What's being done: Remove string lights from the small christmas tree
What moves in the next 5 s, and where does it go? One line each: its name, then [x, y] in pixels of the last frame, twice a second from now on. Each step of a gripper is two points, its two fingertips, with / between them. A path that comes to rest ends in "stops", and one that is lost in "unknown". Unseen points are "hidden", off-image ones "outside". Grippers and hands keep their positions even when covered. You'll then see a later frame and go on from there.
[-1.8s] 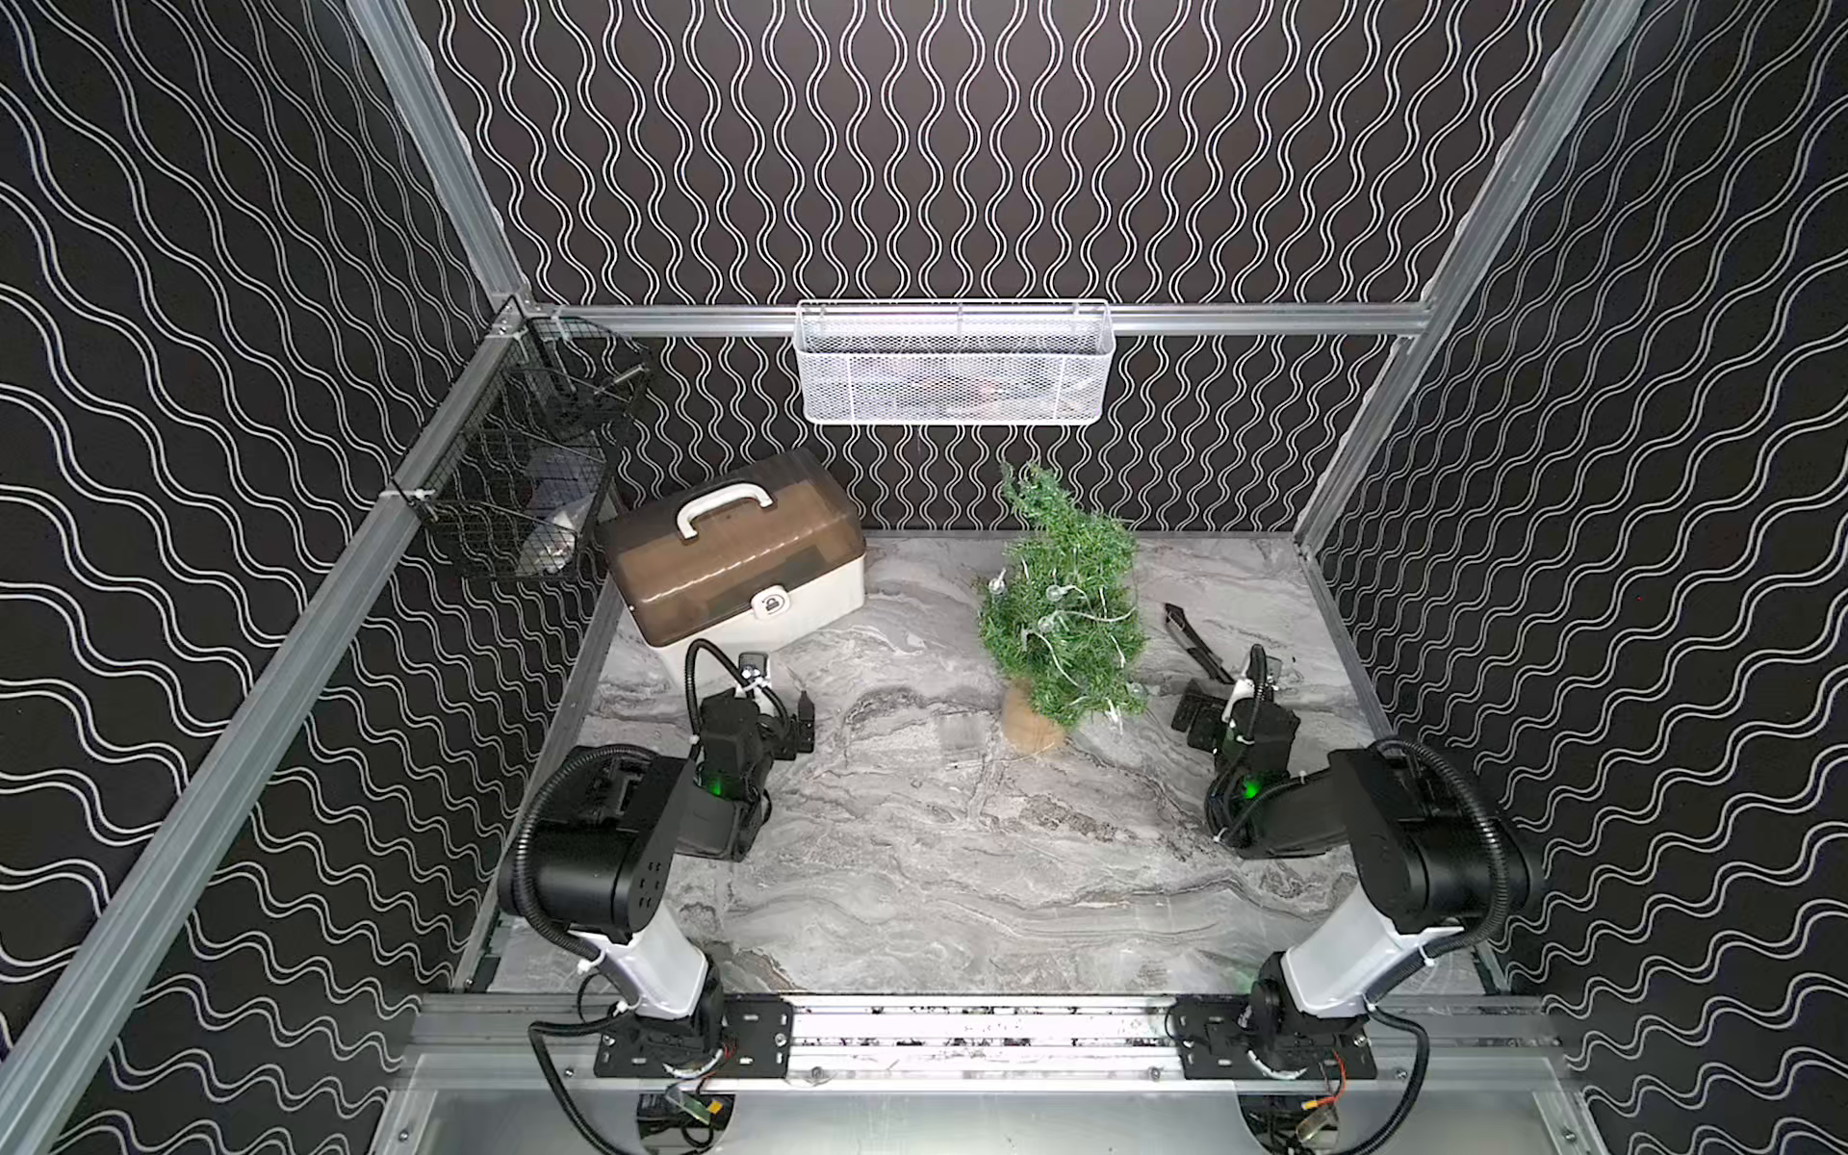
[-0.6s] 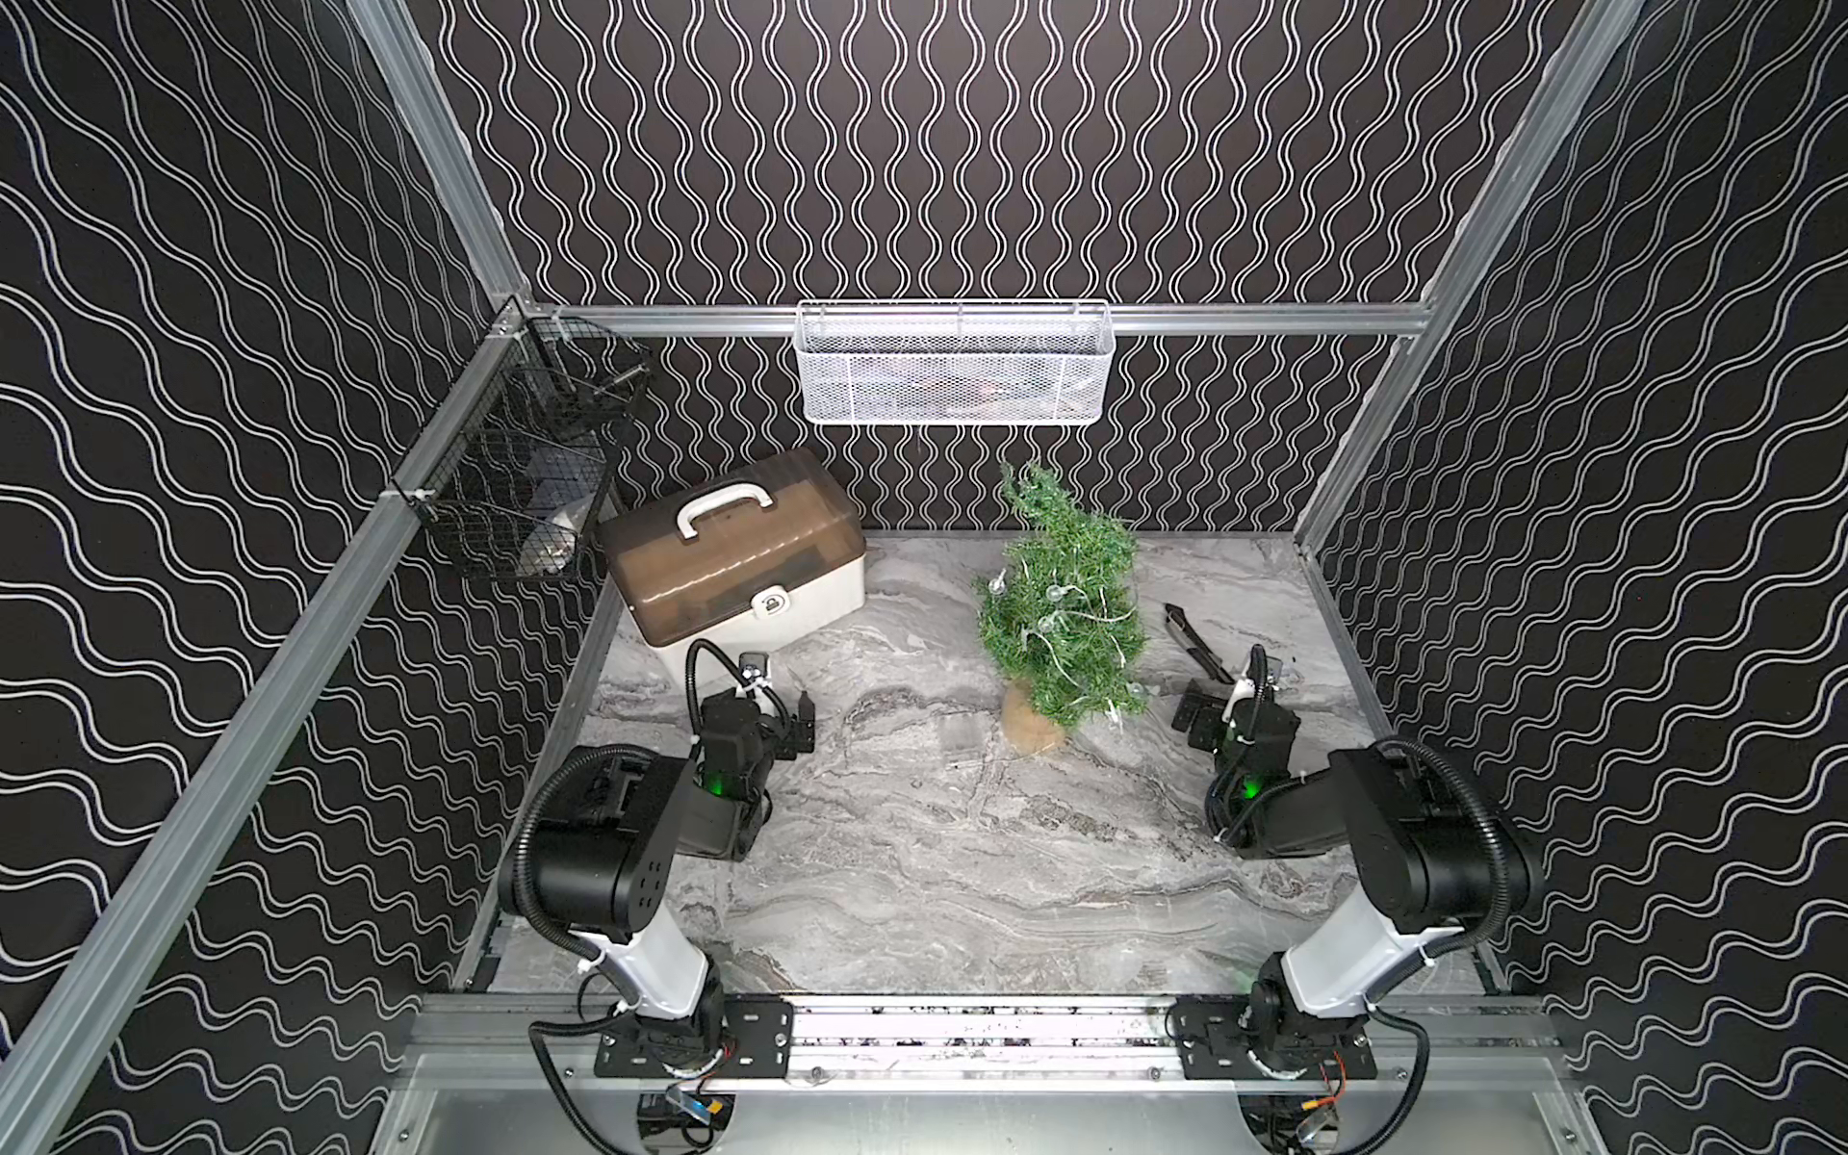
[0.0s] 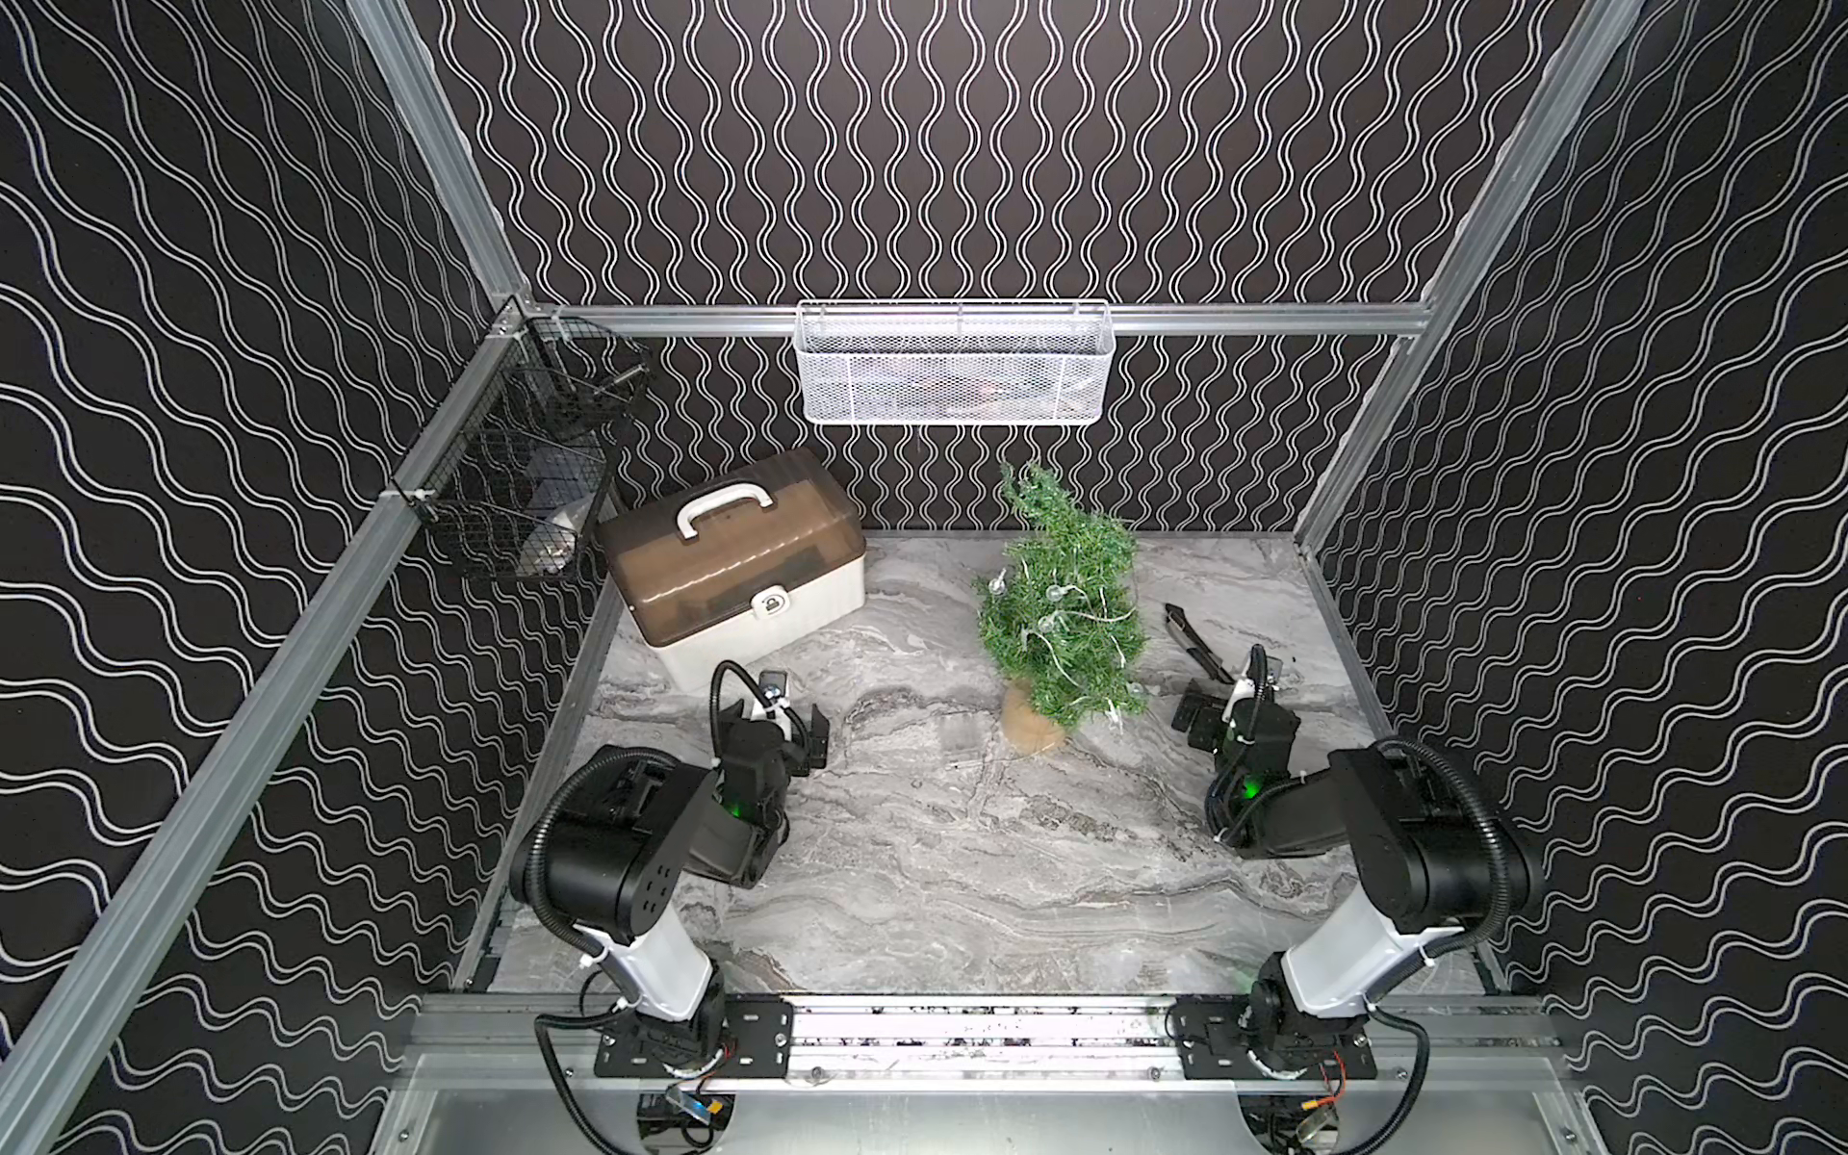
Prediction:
robot's left gripper: [744, 703]/[813, 709] [746, 681]/[820, 684] [761, 639]/[838, 634] [759, 675]/[833, 652] [800, 714]/[867, 688] [818, 731]/[886, 713] stops
robot's right gripper: [1196, 684]/[1265, 703] [1191, 705]/[1262, 722] [1235, 627]/[1311, 664] [1242, 677]/[1295, 733] [1125, 778]/[1172, 803] [1043, 787]/[1086, 786] [1023, 740]/[1057, 741] [1031, 730]/[1035, 731] [1082, 756]/[1083, 757] [1083, 743]/[1085, 743] [1114, 708]/[1116, 708]

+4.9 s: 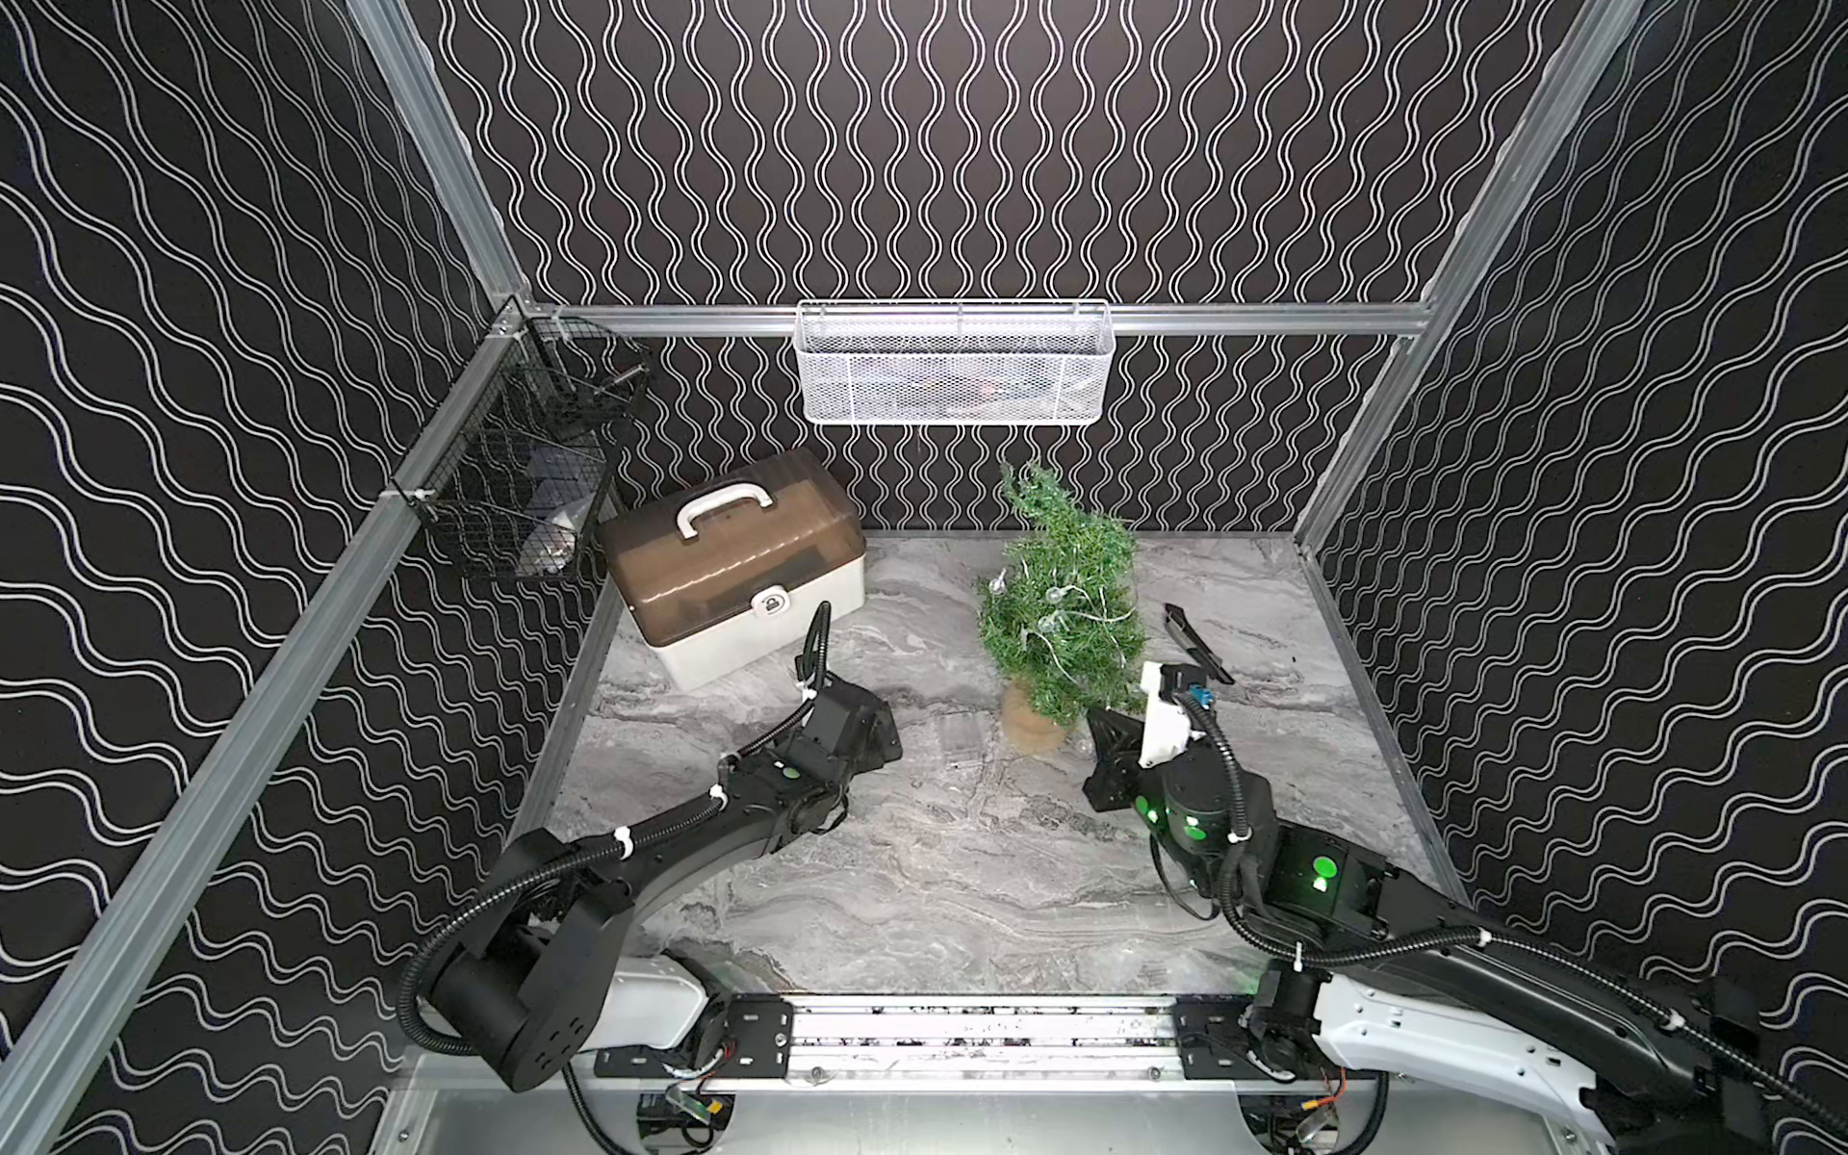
robot's right gripper: [1093, 711]/[1095, 711] [1207, 721]/[1209, 722] [1168, 678]/[1170, 678] [1192, 618]/[1194, 618] [1156, 571]/[1158, 571] [1120, 502]/[1121, 502] [1114, 360]/[1116, 360] [1249, 285]/[1251, 286] [1260, 419]/[1262, 420] [1289, 509]/[1291, 510] [1273, 627]/[1275, 628]

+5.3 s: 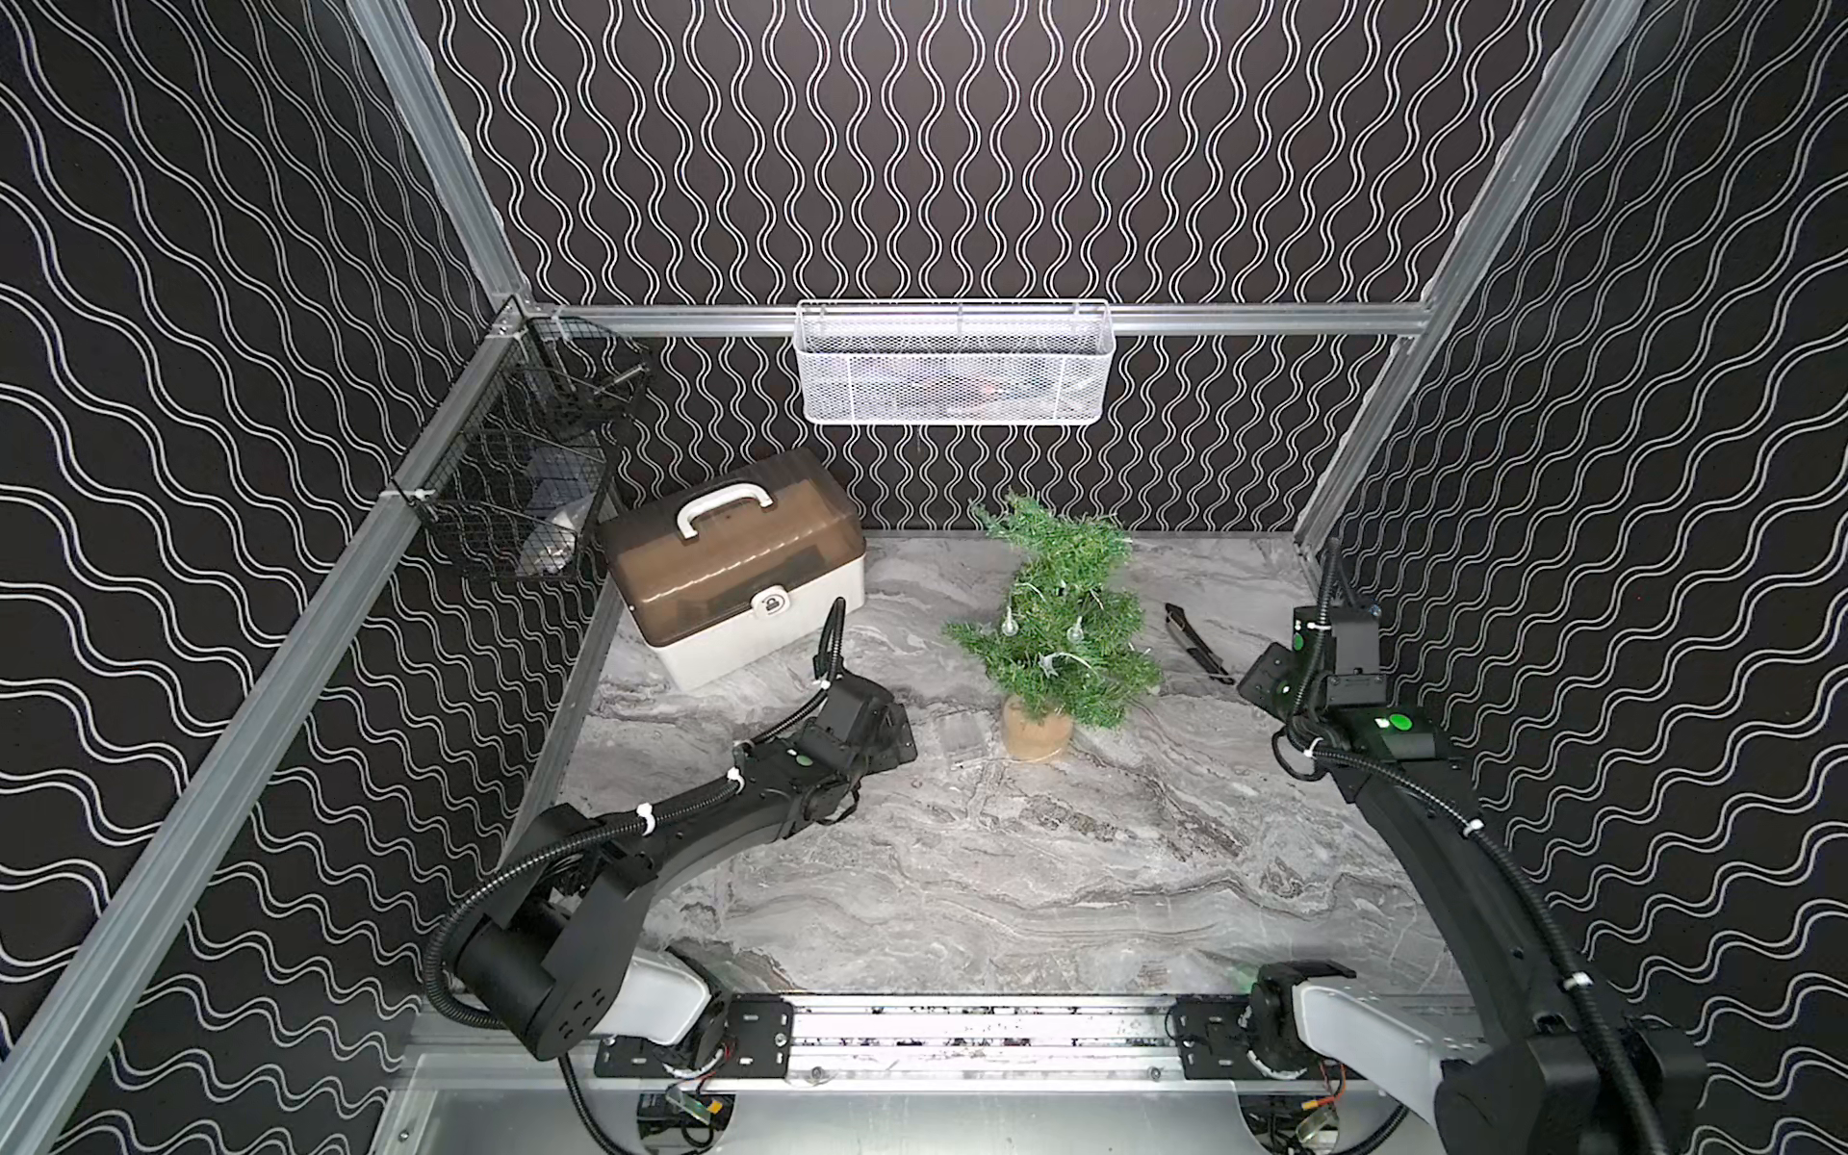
robot's right gripper: [1276, 674]/[1278, 675] [1237, 747]/[1238, 748] [1211, 723]/[1240, 765] [1119, 723]/[1154, 743] [1093, 665]/[1127, 680] [1085, 656]/[1116, 670] [1120, 640]/[1123, 642] [1156, 600]/[1157, 601] [1189, 564]/[1190, 565] [1191, 506]/[1193, 506] [1180, 460]/[1182, 461]

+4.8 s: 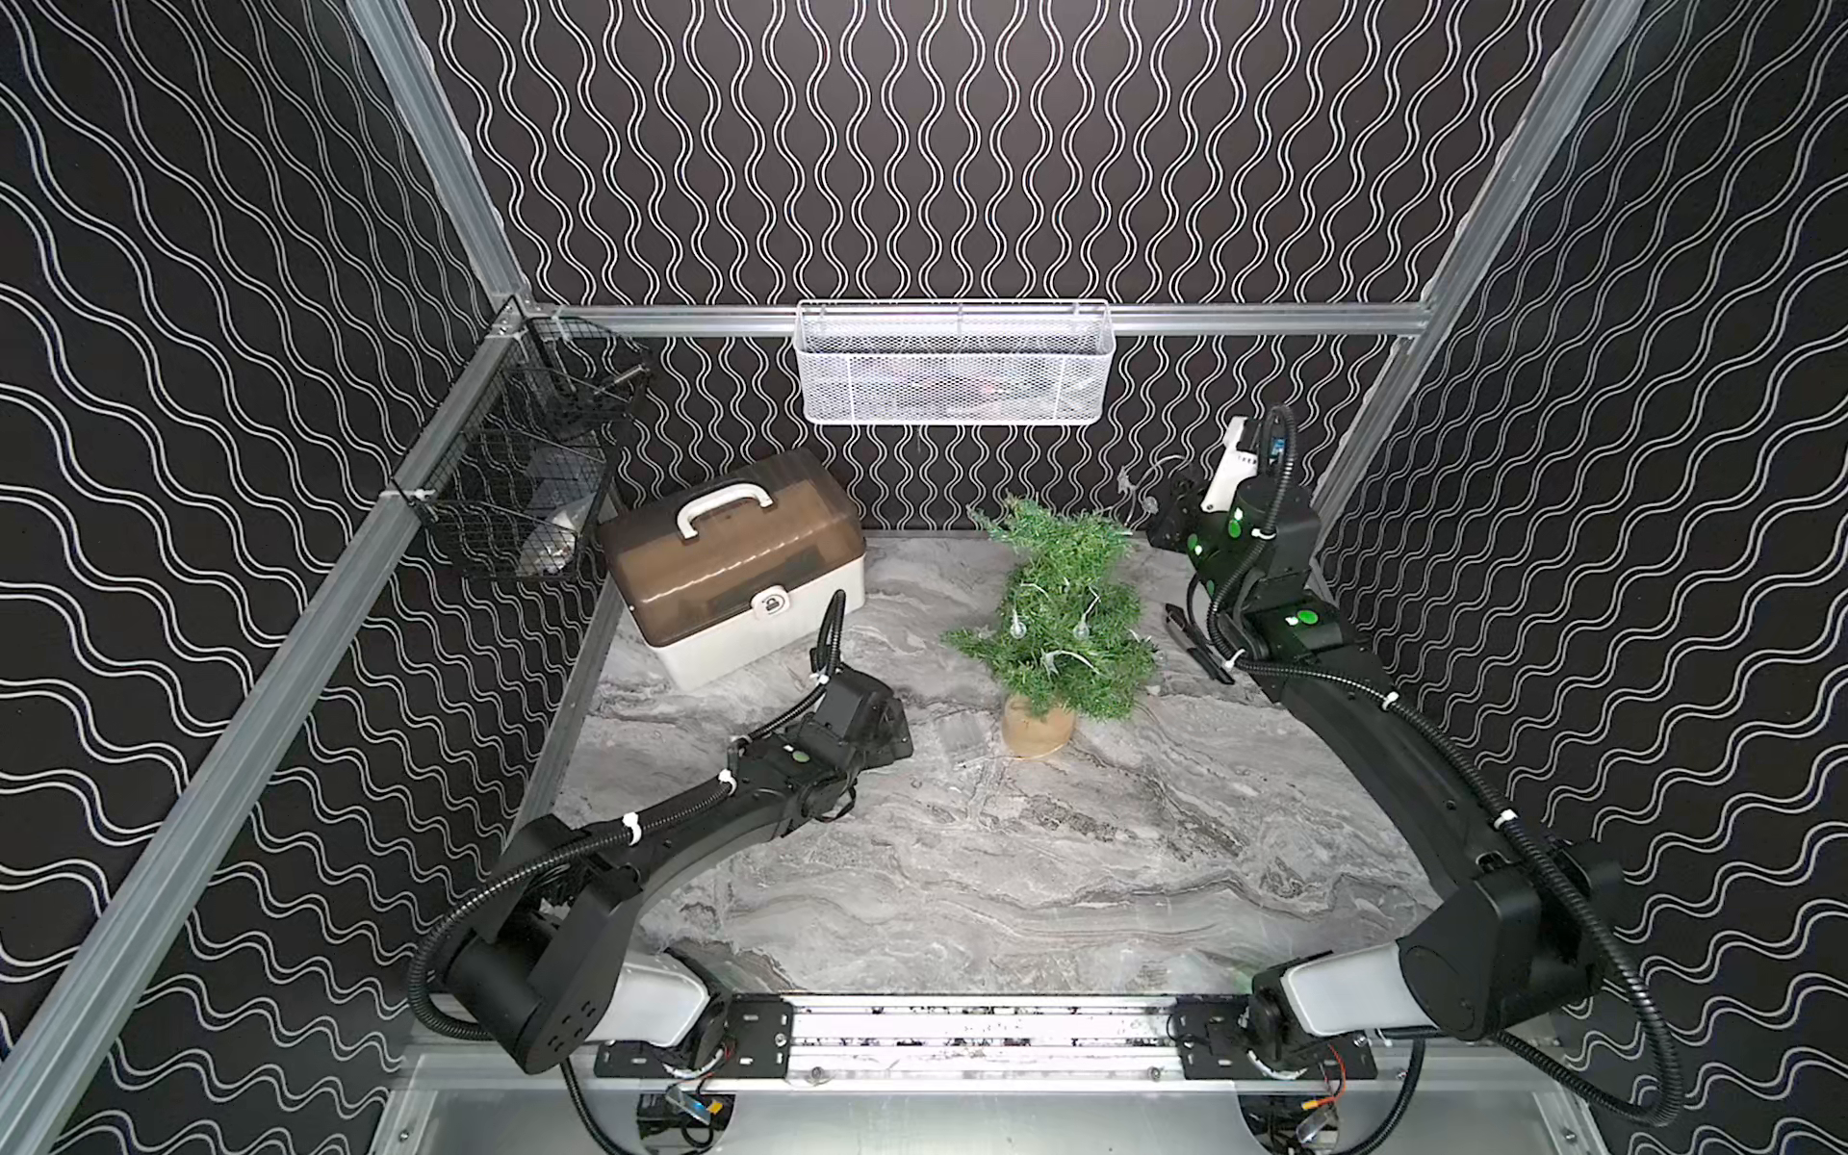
string lights: [1080, 618] [1087, 620] [1089, 628] [1090, 635] [1090, 635] [1077, 627] [1056, 616] [1035, 606] [1041, 609] [1072, 625] [1089, 640]
robot's left gripper: [828, 733]/[897, 718] [831, 728]/[900, 713] [833, 726]/[901, 711] [833, 725]/[901, 710] [834, 725]/[901, 709] [834, 719]/[901, 704] [833, 689]/[903, 674] stops
robot's right gripper: [1177, 474]/[1179, 474] [1202, 461]/[1204, 462] [1230, 497]/[1232, 497] [1237, 526]/[1239, 526] [1212, 537]/[1213, 537] [1130, 486]/[1131, 486] [1016, 447]/[1017, 446] [951, 392]/[953, 391] [1081, 367]/[1083, 367] [1214, 396]/[1216, 397] [1293, 473]/[1295, 473]

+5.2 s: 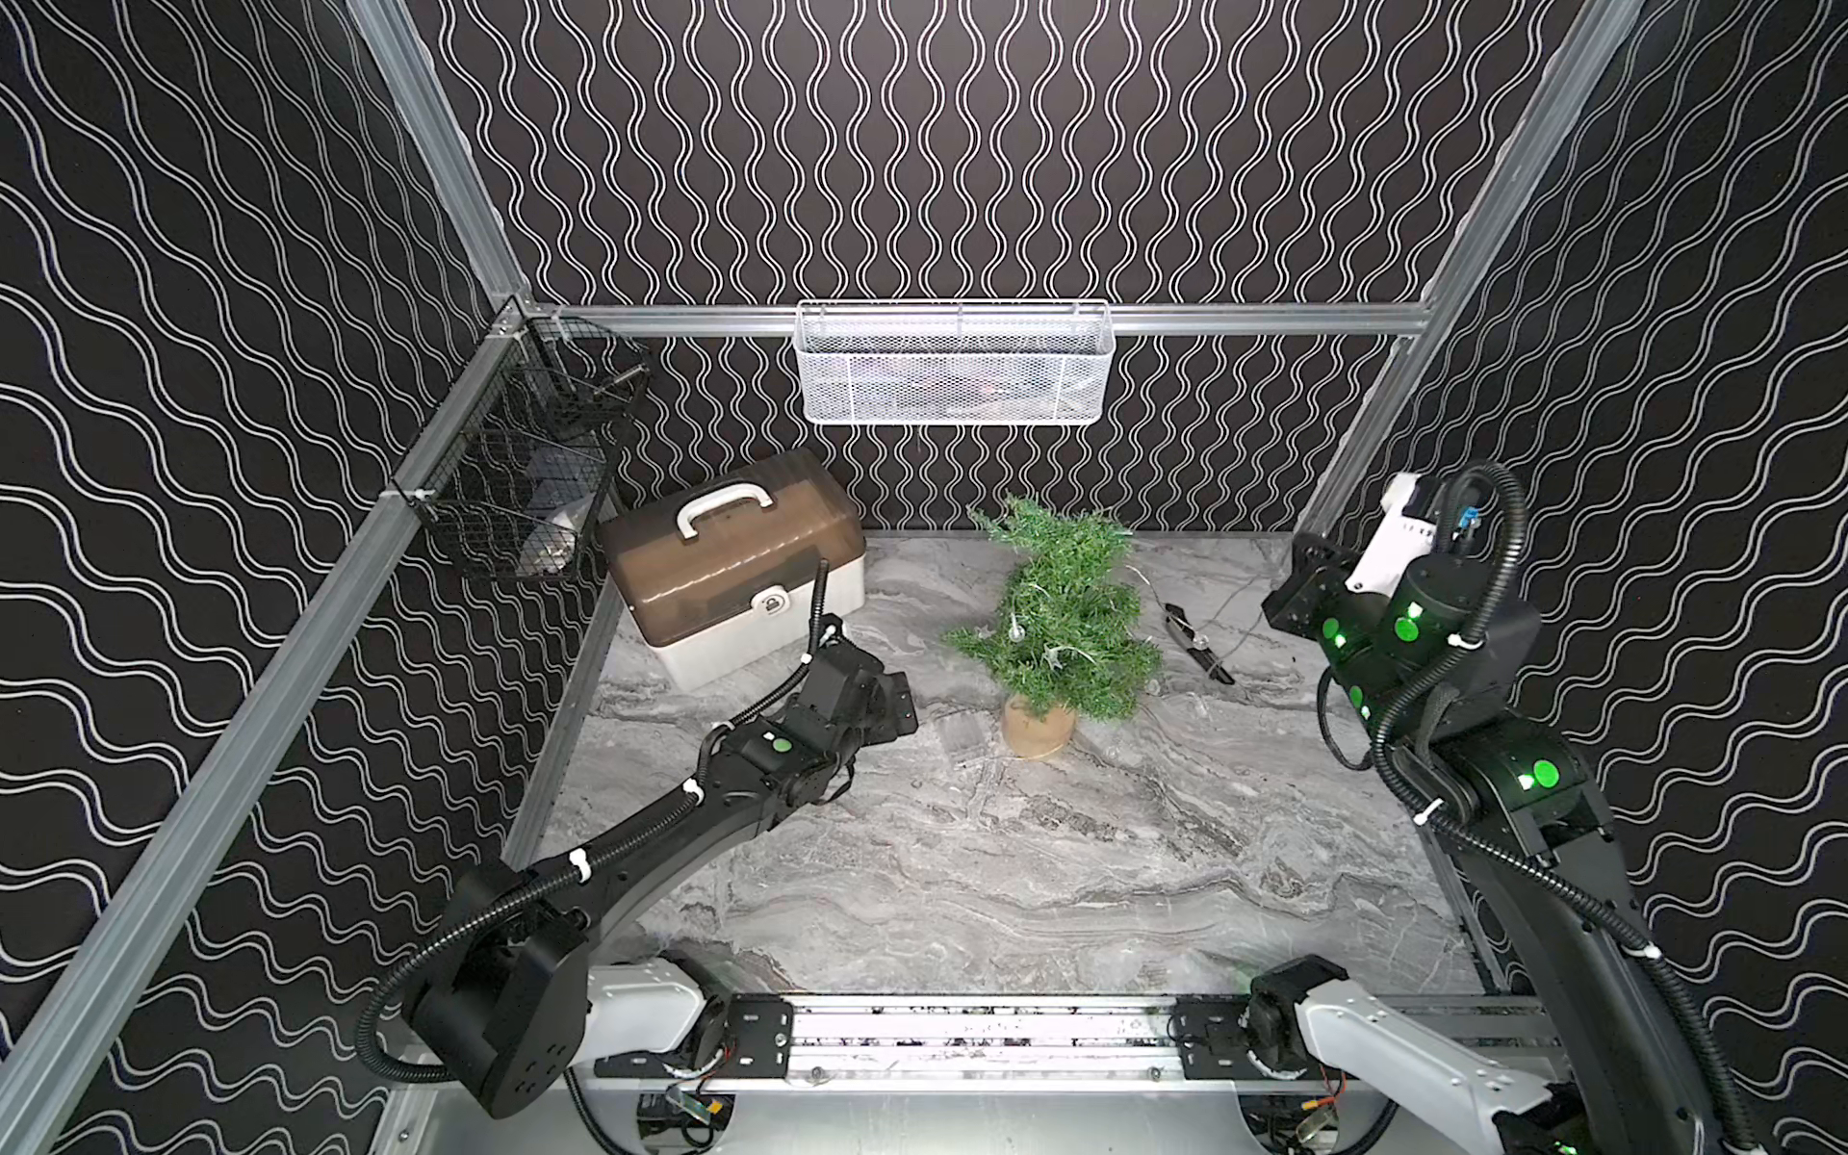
robot's right gripper: [1302, 538]/[1304, 539] [1270, 678]/[1272, 679] [1261, 727]/[1262, 728] [1223, 721]/[1244, 747] [1136, 700]/[1165, 716] [1117, 676]/[1146, 687] [1109, 677]/[1139, 687] [1123, 656]/[1125, 657] [1175, 602]/[1178, 603] [1198, 538]/[1201, 539] [1232, 533]/[1234, 534]

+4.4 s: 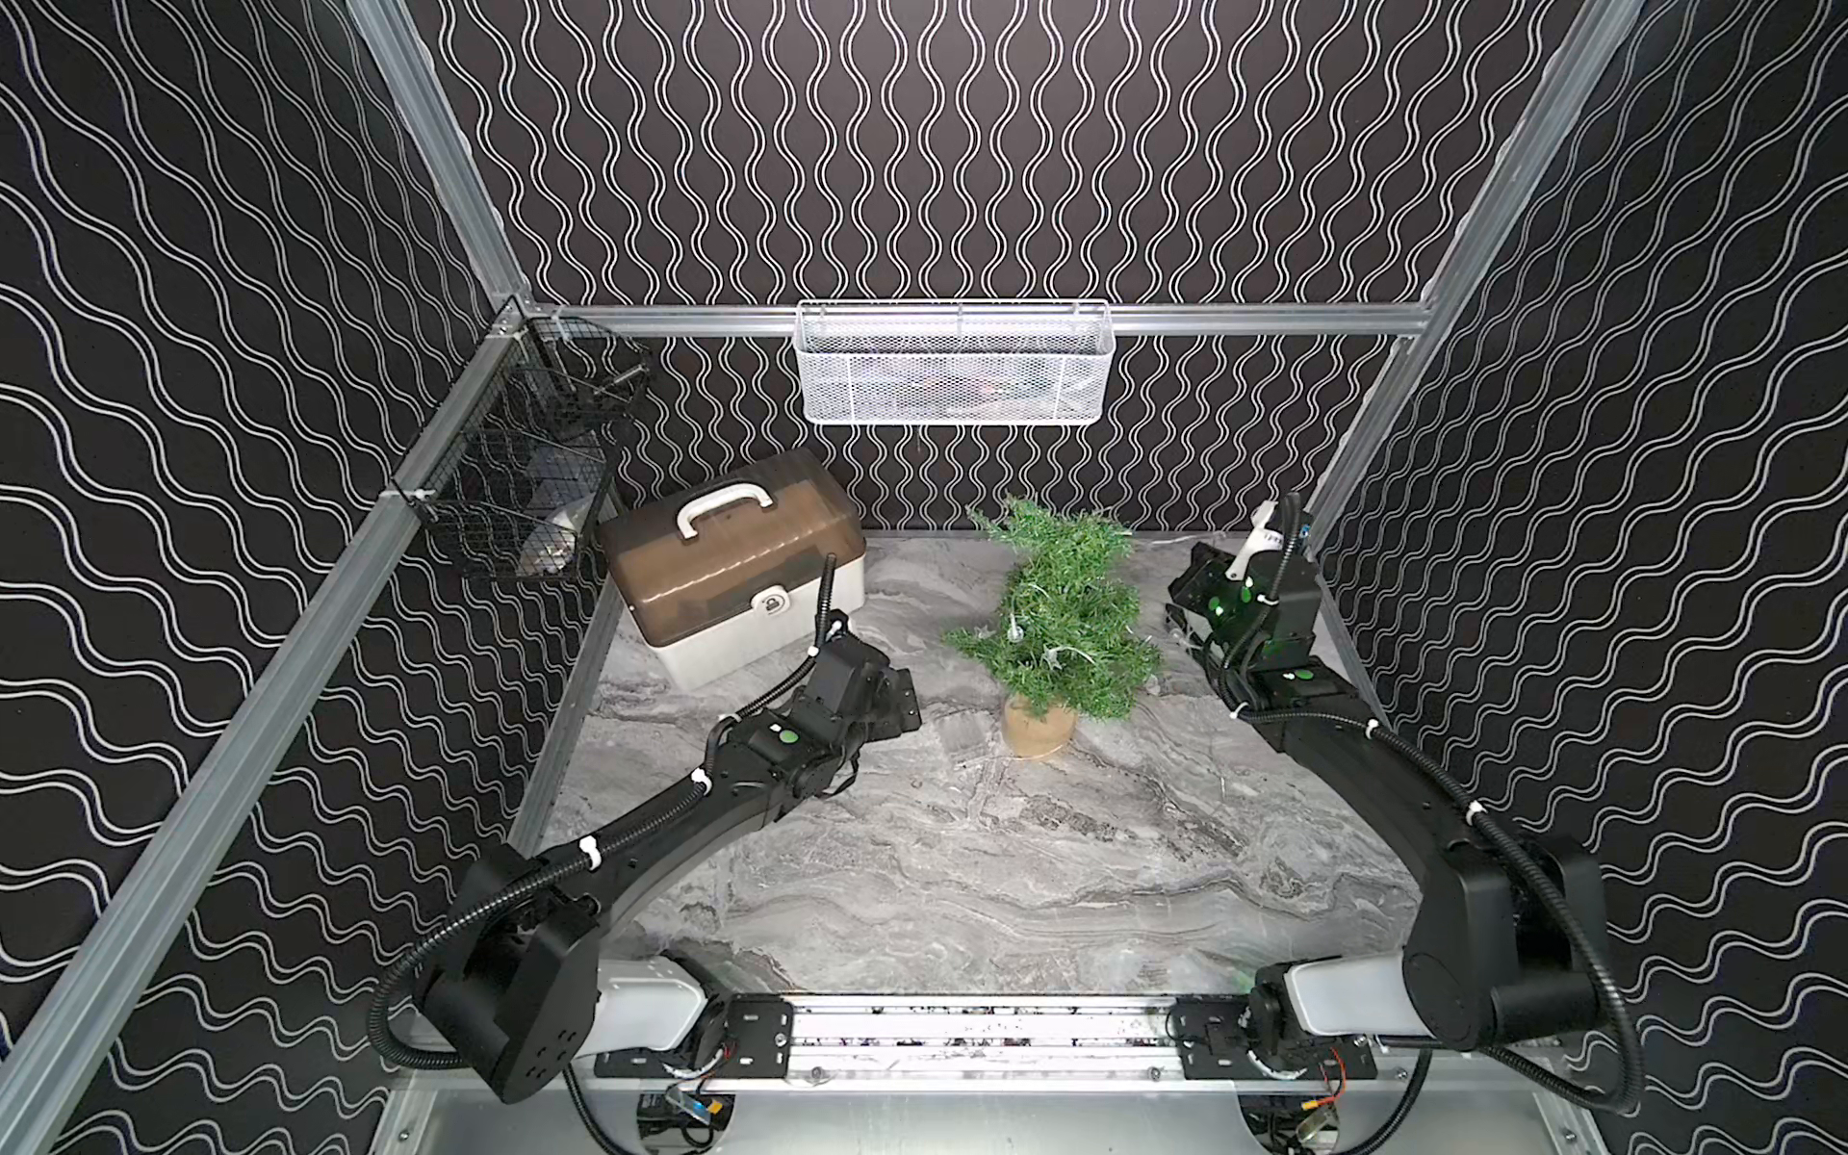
string lights: [1089, 655] [1094, 655] [1100, 655] [1103, 655] [1103, 669] [1098, 697] [1092, 707] stops
robot's right gripper: [1198, 546]/[1200, 547] [1222, 526]/[1223, 527] [1283, 574]/[1285, 575] [1297, 532]/[1299, 533] [1288, 590]/[1290, 590] [1243, 721]/[1245, 722] [1194, 757]/[1225, 779] [1126, 725]/[1157, 736] [1102, 714]/[1133, 721] [1115, 694]/[1128, 697] [1147, 690]/[1149, 690]

